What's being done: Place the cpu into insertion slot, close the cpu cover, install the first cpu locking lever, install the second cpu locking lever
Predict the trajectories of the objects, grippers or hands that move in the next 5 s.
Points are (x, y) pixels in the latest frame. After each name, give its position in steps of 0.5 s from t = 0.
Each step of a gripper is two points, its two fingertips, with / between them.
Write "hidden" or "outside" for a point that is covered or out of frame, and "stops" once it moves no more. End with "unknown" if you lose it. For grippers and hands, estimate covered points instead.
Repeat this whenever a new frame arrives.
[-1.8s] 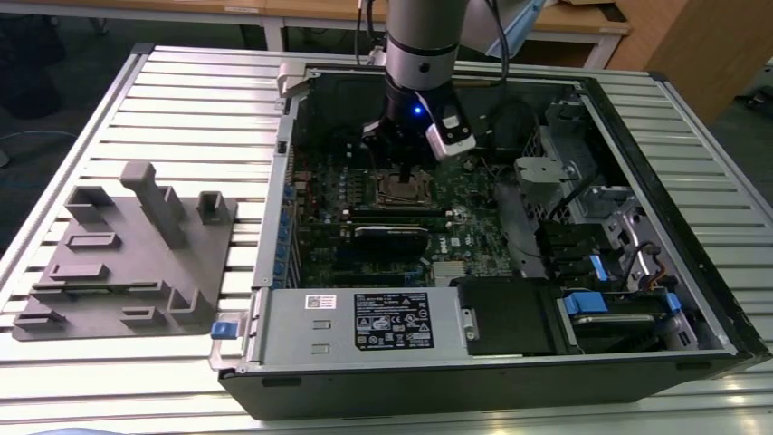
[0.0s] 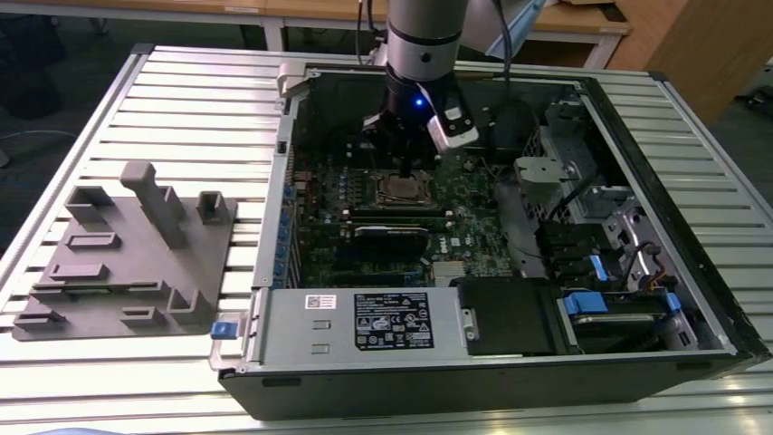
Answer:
gripper: (406, 173)/(405, 173) (406, 171)/(406, 171) (406, 170)/(406, 170) (406, 170)/(406, 170) (406, 170)/(405, 170) (401, 170)/(401, 170) (396, 170)/(395, 170) (394, 170)/(394, 170) (394, 170)/(394, 170) (389, 169)/(389, 169) (383, 169)/(382, 169)

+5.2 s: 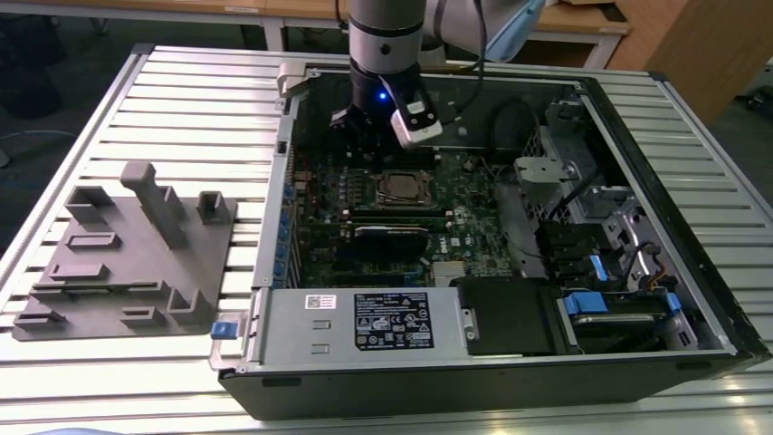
gripper: (380, 169)/(379, 169) (373, 169)/(372, 169) (367, 169)/(367, 169) (366, 169)/(366, 169) (363, 169)/(362, 169) (359, 168)/(359, 168) (358, 166)/(358, 166) (358, 164)/(358, 164) (358, 159)/(358, 159) stops

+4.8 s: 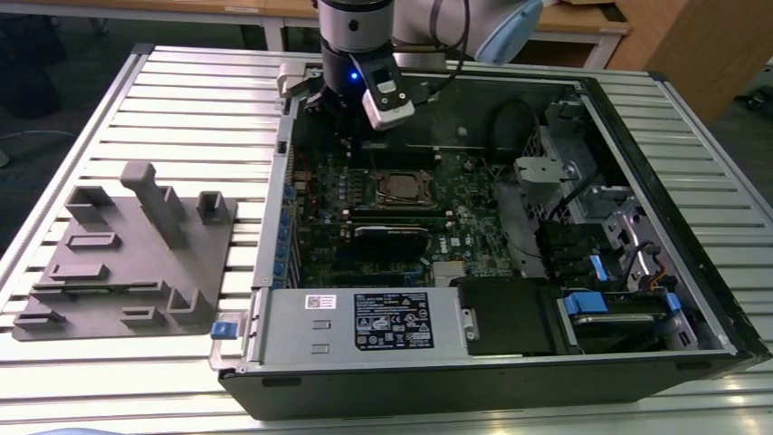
gripper: (358, 156)/(358, 156) (358, 153)/(358, 153) (358, 150)/(357, 150) (358, 147)/(357, 147) (358, 145)/(357, 145) (358, 143)/(357, 143) (361, 143)/(360, 143) (366, 144)/(366, 143) (373, 144)/(372, 144) (378, 144)/(378, 144) (380, 144)/(380, 144)

